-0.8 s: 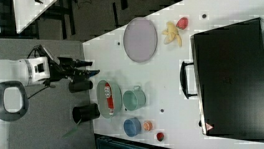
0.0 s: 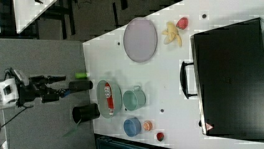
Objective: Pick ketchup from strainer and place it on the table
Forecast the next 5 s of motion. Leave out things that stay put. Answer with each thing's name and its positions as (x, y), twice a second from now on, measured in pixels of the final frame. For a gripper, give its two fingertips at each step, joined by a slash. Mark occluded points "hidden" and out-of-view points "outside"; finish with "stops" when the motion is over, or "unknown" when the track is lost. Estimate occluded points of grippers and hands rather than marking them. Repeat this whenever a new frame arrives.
red ketchup bottle: (109, 98) (109, 98) (109, 98) (109, 98) (109, 98) (104, 97) (95, 96) (78, 95) (94, 76) (110, 58) (127, 67)
black robot gripper: (73, 91)/(66, 78) (83, 93)/(77, 85) (92, 95)/(88, 91) (101, 97)/(99, 97) (109, 99)/(106, 98) (109, 99)/(106, 99) (102, 98)/(98, 98) (88, 98)/(83, 98) (103, 81)/(98, 81) (120, 65)/(115, 65) (134, 74)/(130, 72)

